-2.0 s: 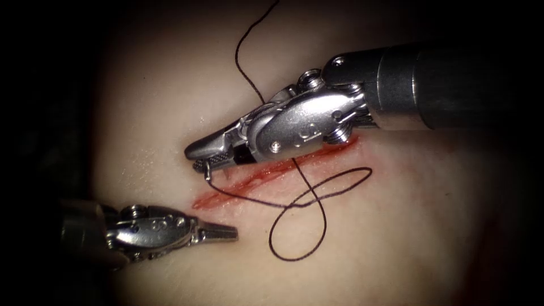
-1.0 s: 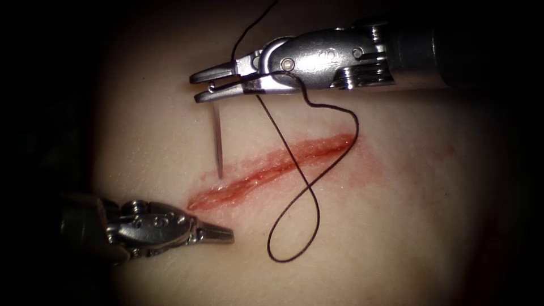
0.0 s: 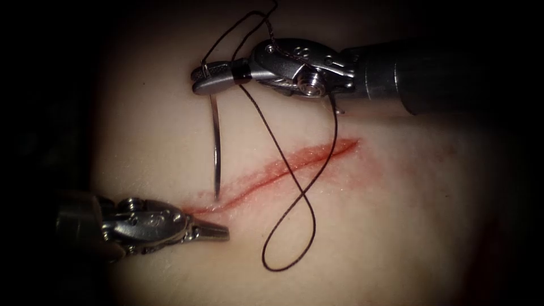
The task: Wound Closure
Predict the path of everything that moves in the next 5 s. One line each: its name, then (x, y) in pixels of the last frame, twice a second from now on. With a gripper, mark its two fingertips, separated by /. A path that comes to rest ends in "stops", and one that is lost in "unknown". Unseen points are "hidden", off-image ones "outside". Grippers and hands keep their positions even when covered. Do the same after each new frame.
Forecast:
curved metal suture needle: (215, 133) (215, 136) (216, 139) (215, 142) (213, 146) (212, 150) (211, 154) (211, 157) (207, 161) (205, 164) (210, 162)
black suture thread: (280, 134) (276, 136) (273, 137) (270, 138) (267, 140) (264, 141) stops
left gripper: (228, 230)/(229, 238) (226, 230)/(226, 239) (215, 229)/(215, 238) (209, 230)/(209, 239) (209, 233)/(209, 241) (210, 236)/(210, 243) (211, 240)/(211, 246) (213, 243)/(213, 249) stops
right gripper: (192, 76)/(193, 88) (194, 80)/(194, 93) (196, 85)/(196, 96) (195, 90)/(195, 101) (191, 98)/(191, 108) (188, 104)/(188, 114) (187, 108)/(187, 117) (186, 112)/(187, 121) (179, 114)/(182, 124) (175, 115)/(177, 126) (183, 113)/(185, 123)

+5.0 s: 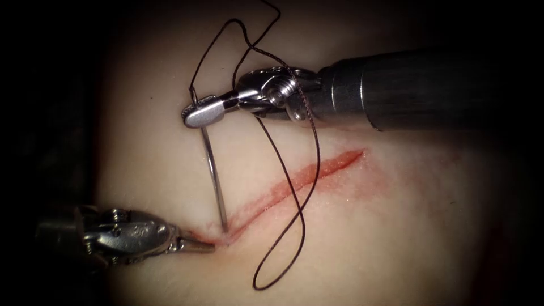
curved metal suture needle: (210, 162) (216, 162) (223, 163) (220, 166) (223, 165) (214, 168) (215, 169) (220, 168) (218, 172) stops
black suture thread: (265, 145) (270, 146) (275, 147) stops
right gripper: (183, 113)/(185, 123) (192, 112)/(194, 122) (201, 111)/(203, 122) (199, 112)/(201, 123) (201, 110)/(204, 122) (190, 110)/(193, 124) (190, 112)/(193, 126) (195, 113)/(198, 125) (191, 118)/(195, 128) (188, 116)/(192, 129) (184, 115)/(188, 130)

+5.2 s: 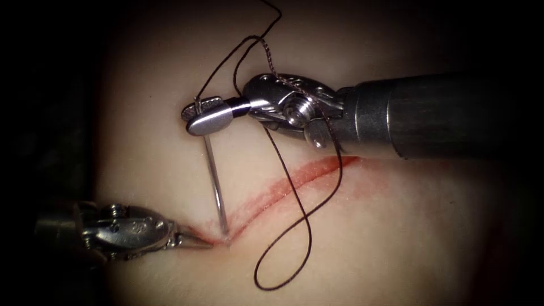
curved metal suture needle: (213, 173) (218, 168) (219, 169) (218, 175) (212, 182) (207, 190) (201, 171) (195, 145) (192, 130) stops
black suture thread: (275, 151) (277, 150) (277, 150) (275, 152) (259, 174) (244, 196) (227, 192) (208, 181) (196, 175) (194, 174) (192, 172)
left gripper: (212, 244)/(212, 247) (211, 241)/(211, 245) (211, 242)/(210, 246) (212, 247)/(211, 252) (209, 240)/(208, 246) (206, 233)/(206, 241) (197, 218)/(198, 232) (185, 201)/(188, 222) (175, 181)/(181, 222) (157, 174)/(165, 220) (140, 171)/(148, 220)
right gripper: (183, 114)/(187, 130) (189, 110)/(193, 126) (191, 112)/(195, 126) (187, 120)/(190, 133) (182, 144)/(184, 156) (177, 169)/(178, 179) (188, 131)/(185, 150) (202, 77)/(195, 108) (213, 65)/(198, 106) (180, 99)/(172, 109) (162, 107)/(151, 117)

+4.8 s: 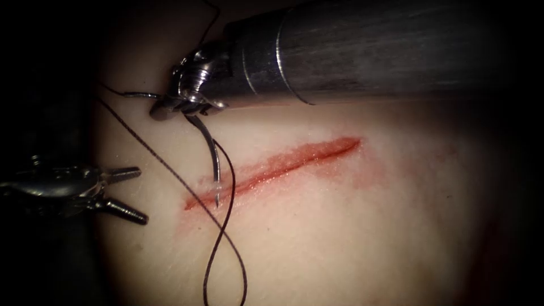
curved metal suture needle: (191, 128) (191, 128) (198, 117) (201, 121) (201, 128) (206, 141) (213, 159) (217, 165) (220, 168) (223, 171) (208, 187)
black suture thread: (192, 173) (191, 172) (195, 169) (218, 158) (246, 144) (251, 147) (250, 151) (249, 154) (249, 156) (248, 159) (234, 164)
left gripper: (139, 172)/(147, 221) (142, 170)/(149, 218) (143, 171)/(150, 216) (145, 173)/(151, 214) (147, 174)/(152, 212) (152, 178)/(157, 210) (156, 182)/(161, 210) (185, 188)/(186, 214) (220, 194)/(218, 220) (256, 201)/(249, 225) (249, 201)/(247, 222)
right gripper: (164, 105)/(152, 115) (159, 110)/(150, 120) (156, 89)/(155, 97) (166, 76)/(165, 85) (179, 65)/(178, 76) (189, 79)/(188, 90) (194, 103)/(193, 110) (198, 115)/(197, 121) (202, 124)/(201, 130) (207, 133)/(205, 138) (203, 122)/(200, 133)

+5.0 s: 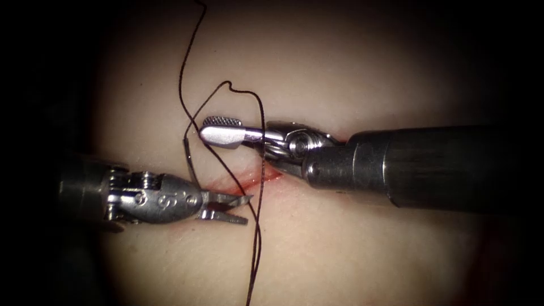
curved metal suture needle: (208, 187) (204, 200) (159, 168) (121, 148) (83, 128) (61, 115) hidden hidden hidden hidden hidden
black suture thread: (234, 164) (224, 171) (272, 170) (254, 139) (236, 108) (205, 150) (214, 175) (246, 202) (268, 179) (289, 155) (291, 168)
left gripper: (249, 201)/(247, 222) (241, 199)/(241, 218) (204, 176)/(199, 191) (165, 113)/(160, 119) (127, 51)/(122, 47) outside outside outside outside outside outside
right gripper: (203, 122)/(200, 133) (243, 94)/(241, 112) (298, 86)/(301, 109) (235, 118)/(235, 133) (171, 150)/(169, 157) (199, 261)/(202, 269) (282, 305)/(287, 305) outside outside outside outside

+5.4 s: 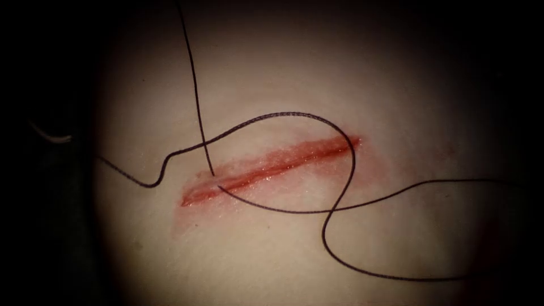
curved metal suture needle: (41, 123) (54, 145) (66, 160) (67, 155) (66, 145) (65, 136) stops
black suture thread: (293, 178) (275, 195) (260, 208) (264, 206) (272, 201) (280, 196) (284, 199) stops
left gripper: outside outside (106, 185)/(101, 193) (110, 175)/(105, 182) (109, 155)/(104, 164) (108, 135)/(102, 145) stops
right gripper: outside outside (270, 194)/(267, 227) (262, 204)/(262, 212) outside outside outside outside outside (316, 191)/(319, 209) (311, 199)/(314, 208)

